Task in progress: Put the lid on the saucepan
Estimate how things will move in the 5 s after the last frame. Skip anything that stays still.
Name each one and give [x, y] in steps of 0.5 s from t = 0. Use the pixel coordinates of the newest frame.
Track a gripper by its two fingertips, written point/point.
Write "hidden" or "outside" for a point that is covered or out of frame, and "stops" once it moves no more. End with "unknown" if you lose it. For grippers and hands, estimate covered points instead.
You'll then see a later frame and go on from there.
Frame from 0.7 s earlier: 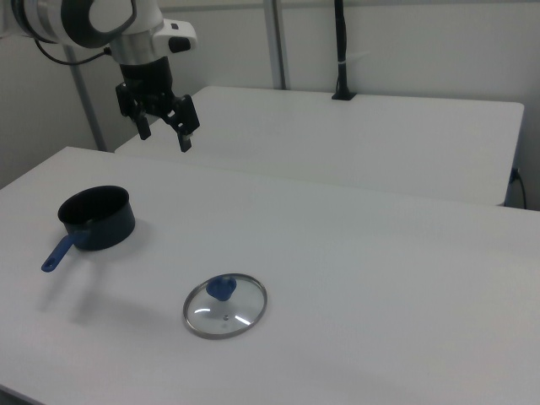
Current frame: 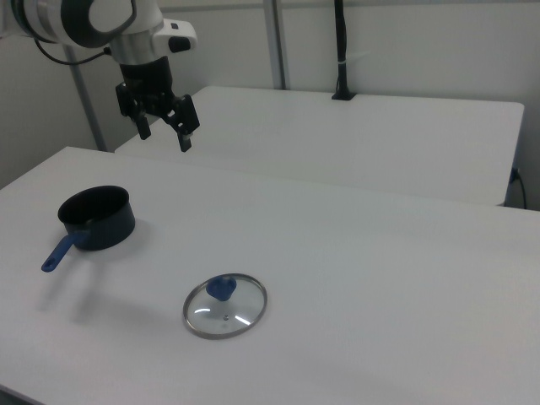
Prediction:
glass lid with blue knob: [224, 305] [224, 305] [224, 305] [224, 305] [224, 305] [213, 281] [201, 256] [178, 233] [135, 215] [92, 197] [88, 199]
gripper: [186, 149]/[149, 139] [192, 152]/[151, 146] [217, 183]/[174, 183] [240, 249]/[199, 248] [246, 291]/[206, 288] [244, 297]/[207, 292] [235, 289]/[210, 284] [175, 189]/[151, 185] [102, 178]/[80, 173] [90, 188]/[70, 183] [97, 194]/[77, 189]

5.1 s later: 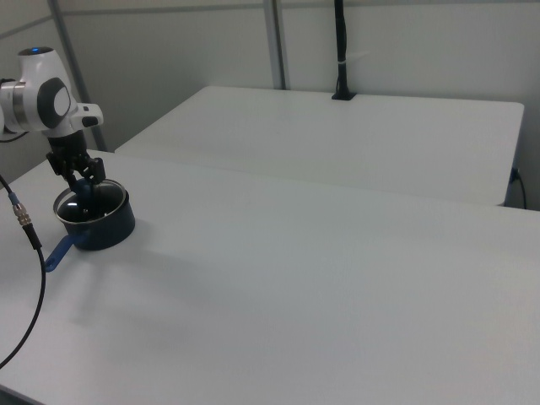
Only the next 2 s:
gripper: [97, 195]/[77, 190] [101, 193]/[74, 187] [122, 162]/[95, 154] [186, 139]/[159, 129] [211, 161]/[178, 152]

